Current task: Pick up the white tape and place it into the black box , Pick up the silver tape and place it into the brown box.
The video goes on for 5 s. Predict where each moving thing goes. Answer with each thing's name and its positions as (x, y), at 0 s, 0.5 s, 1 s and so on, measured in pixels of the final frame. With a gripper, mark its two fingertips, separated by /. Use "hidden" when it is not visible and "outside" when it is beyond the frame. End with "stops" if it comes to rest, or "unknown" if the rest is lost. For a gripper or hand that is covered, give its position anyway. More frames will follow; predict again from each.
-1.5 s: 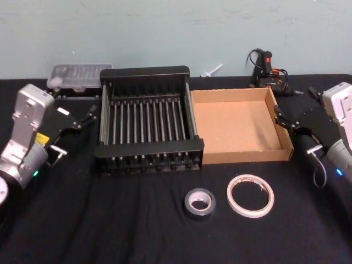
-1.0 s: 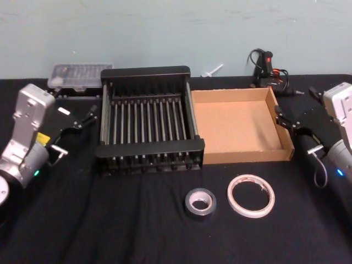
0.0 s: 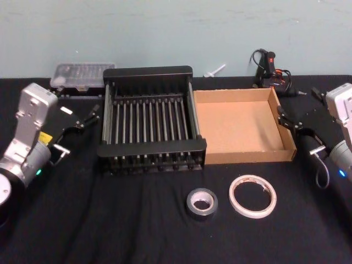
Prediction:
robot's right gripper: (279, 106)/(311, 90) (275, 107)/(307, 91) (266, 121)/(298, 105) (257, 148)/(288, 132) (257, 176)/(287, 161) (255, 187)/(284, 173) (255, 192)/(283, 177) (253, 193)/(282, 179) (253, 194)/(281, 179) (258, 191)/(276, 182) (266, 188)/(271, 186)

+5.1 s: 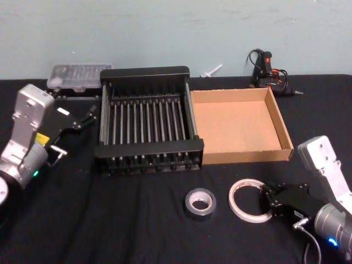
white tape roll: (252, 201) (257, 185) (261, 169) (263, 146) (249, 116) (223, 98) (194, 87) (167, 96) (167, 107) (168, 118) (168, 125)
robot's right gripper: (267, 188)/(270, 186) (268, 185)/(271, 183) (274, 164)/(277, 162) (279, 131)/(282, 129) (264, 99)/(267, 97) (237, 79)/(240, 77) (204, 70)/(207, 68) (176, 80)/(178, 78) (172, 88)/(174, 85) (169, 89)/(176, 81) (162, 94)/(181, 76)

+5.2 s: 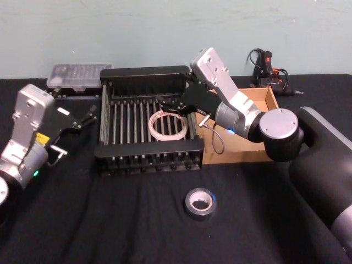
silver tape roll: (201, 204) (201, 204) (201, 204) (201, 204) (201, 204) (201, 204) (201, 204) (201, 204) (202, 203) (203, 201) (206, 198)
robot's right gripper: (161, 96)/(183, 74) (161, 96)/(183, 73) (179, 93)/(202, 70) (206, 109)/(231, 86) (219, 144)/(245, 122) (210, 179)/(234, 156) (203, 192)/(225, 168) (199, 196)/(219, 172) (199, 197)/(219, 174) (200, 195)/(217, 176) (206, 189)/(213, 181)

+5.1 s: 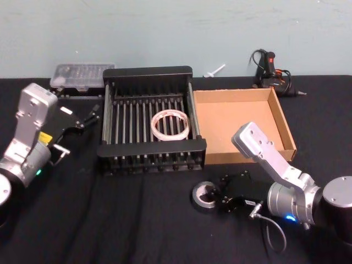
silver tape roll: (206, 197) (207, 196) (224, 188) (249, 167) (254, 135) (248, 108) (237, 106) (235, 108) (235, 114) stops
robot's right gripper: (208, 188)/(212, 182) (208, 186)/(212, 182) (226, 176)/(229, 172) (253, 156)/(258, 153) (262, 125)/(267, 122) (258, 98)/(263, 96) (243, 96)/(248, 93) (242, 98)/(247, 96) (236, 100)/(250, 93) (230, 104)/(256, 90) (230, 103)/(258, 88)

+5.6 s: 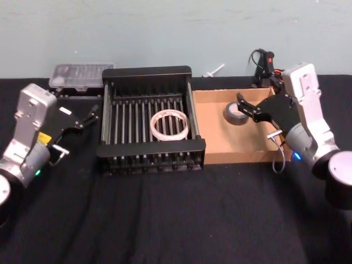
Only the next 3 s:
robot's right gripper: (241, 94)/(272, 80) (243, 103)/(275, 90) stops

